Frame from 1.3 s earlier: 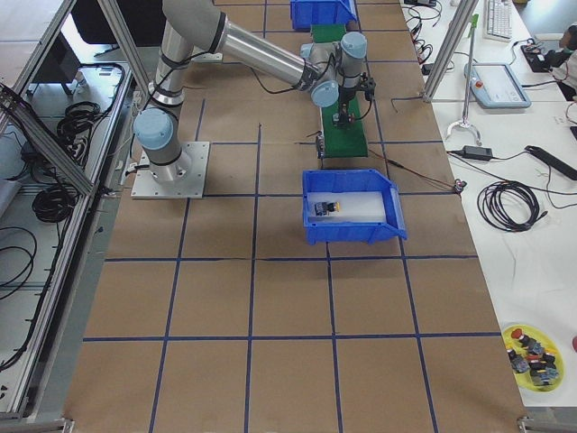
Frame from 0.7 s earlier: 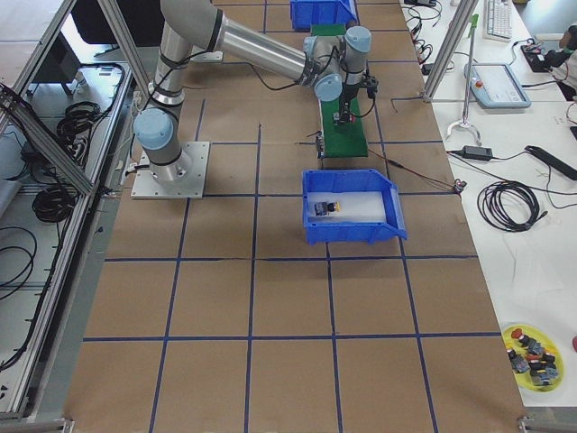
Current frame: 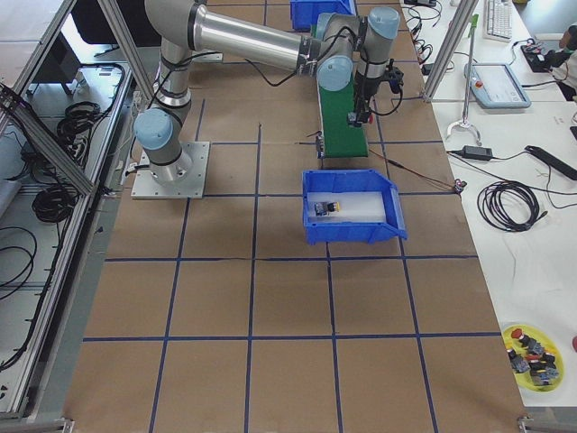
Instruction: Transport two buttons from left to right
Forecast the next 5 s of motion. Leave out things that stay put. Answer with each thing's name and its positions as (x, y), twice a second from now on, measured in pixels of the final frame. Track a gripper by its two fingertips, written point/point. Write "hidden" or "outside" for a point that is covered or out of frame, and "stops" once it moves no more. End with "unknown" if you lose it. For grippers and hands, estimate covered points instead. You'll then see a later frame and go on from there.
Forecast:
red-capped push button: (360, 119) (361, 157) (362, 194) (363, 199) (364, 204) (364, 209) stops
robot's right gripper: (355, 117)/(357, 126) (362, 159)/(365, 170) (358, 191)/(360, 202) (359, 200)/(361, 211) (361, 204)/(364, 214) (361, 202)/(364, 215) (361, 194)/(367, 216) (369, 171)/(376, 194) (368, 114)/(377, 136) (344, 60)/(356, 79) (305, 54)/(309, 73)

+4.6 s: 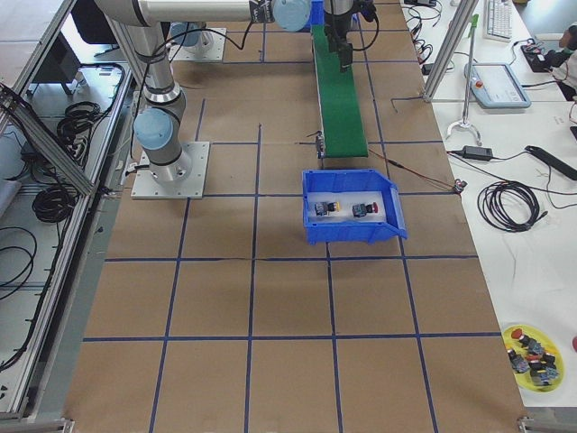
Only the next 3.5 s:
robot's right gripper: (333, 53)/(343, 71) (298, 57)/(300, 76) (291, 63)/(291, 81) stops

